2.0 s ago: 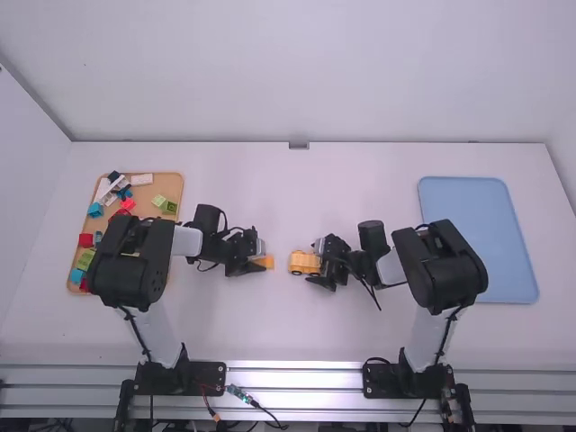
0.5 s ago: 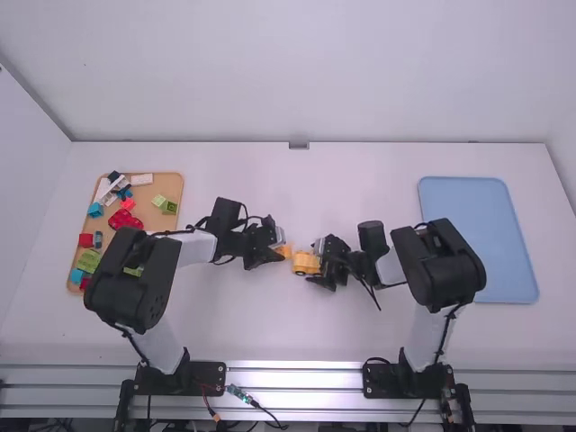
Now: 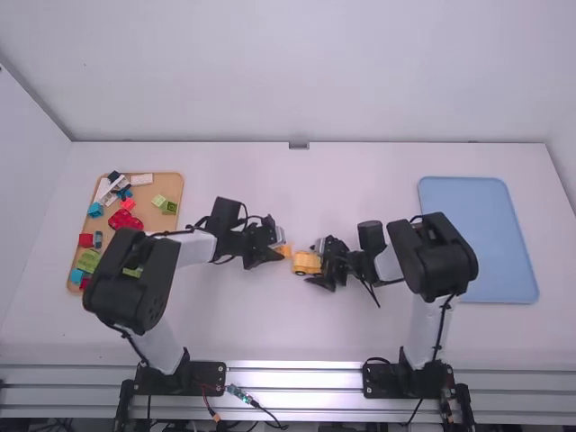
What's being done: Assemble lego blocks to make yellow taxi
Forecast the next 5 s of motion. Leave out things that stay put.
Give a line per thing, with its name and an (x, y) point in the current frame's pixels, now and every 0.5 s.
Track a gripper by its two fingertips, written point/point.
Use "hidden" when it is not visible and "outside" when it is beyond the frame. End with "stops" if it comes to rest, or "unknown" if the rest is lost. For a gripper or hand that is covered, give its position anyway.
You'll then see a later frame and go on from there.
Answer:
small yellow lego brick: (281, 251) (281, 251) (281, 251) (280, 251) (279, 250) (284, 255) (288, 259) (292, 261) stops
yellow lego car with wheels: (310, 264) (311, 264) (311, 264) (309, 264) (296, 267) stops
robot's left gripper: (281, 246)/(282, 254) (281, 245)/(282, 253) (281, 245)/(282, 253) (280, 246)/(282, 253) (278, 245)/(280, 253) (283, 250)/(284, 258) (288, 251)/(288, 259) (291, 257)/(292, 265) stops
robot's right gripper: (306, 278)/(311, 248) (309, 277)/(314, 249) (312, 278)/(317, 251) (309, 274)/(312, 254) (299, 278)/(299, 258) (297, 275)/(295, 255) stops

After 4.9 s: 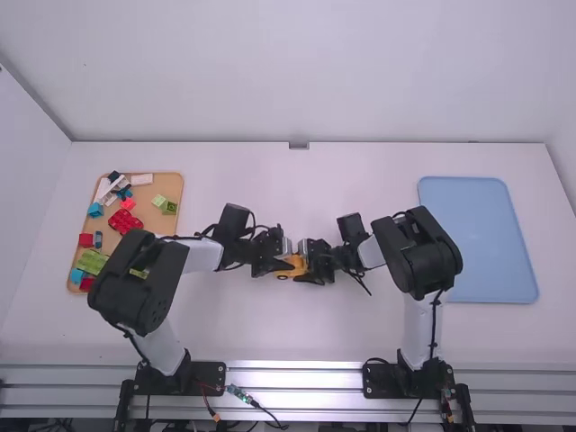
small yellow lego brick: (292, 261) (293, 261) (293, 262) (292, 263) (291, 263) (289, 262) (288, 261) (305, 252) (339, 236) (422, 210) (463, 220)
yellow lego car with wheels: (292, 267) (292, 266) (291, 267) (290, 267) (290, 267) (289, 266) (289, 266) (306, 256) (340, 240) (421, 214) (461, 223)
robot's left gripper: (293, 257)/(294, 265) (295, 256)/(295, 264) (295, 256)/(295, 264) (292, 259)/(293, 271) (292, 254)/(294, 277) (275, 233)/(281, 266) (241, 222)/(249, 257) (235, 228)/(244, 262) (235, 227)/(244, 262) (233, 221)/(245, 255) (231, 219)/(246, 251)
robot's right gripper: (294, 278)/(293, 258) (294, 276)/(293, 256) (294, 276)/(293, 256) (293, 277)/(292, 257) (293, 276)/(292, 256) (293, 276)/(292, 256) (290, 278)/(290, 247) (282, 273)/(282, 255) (334, 246)/(343, 230) (421, 217)/(441, 211) (450, 230)/(470, 230)

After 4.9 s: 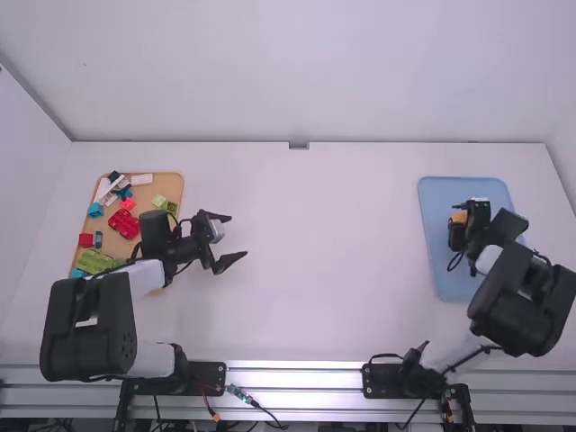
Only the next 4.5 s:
small yellow lego brick: (463, 217) (464, 233) (464, 240) hidden (464, 240) stops
yellow lego car with wheels: (461, 220) (460, 235) (459, 241) stops
robot's left gripper: (232, 218)/(246, 250) (231, 218)/(246, 249) (228, 212)/(251, 233) (224, 220)/(257, 232) (203, 228)/(239, 232) (176, 227)/(205, 228) (186, 258)/(202, 258) (187, 252)/(192, 252) (186, 248)/(186, 248) (186, 248)/(186, 248)
robot's right gripper: (452, 225)/(473, 224) (437, 233)/(472, 236) (433, 209)/(473, 212) (365, 211)/(402, 202) (316, 225)/(348, 206) (345, 206)/(374, 198) (402, 202)/(421, 202) (407, 238)/(413, 238) (404, 263)/(404, 263) (409, 253)/(409, 253)

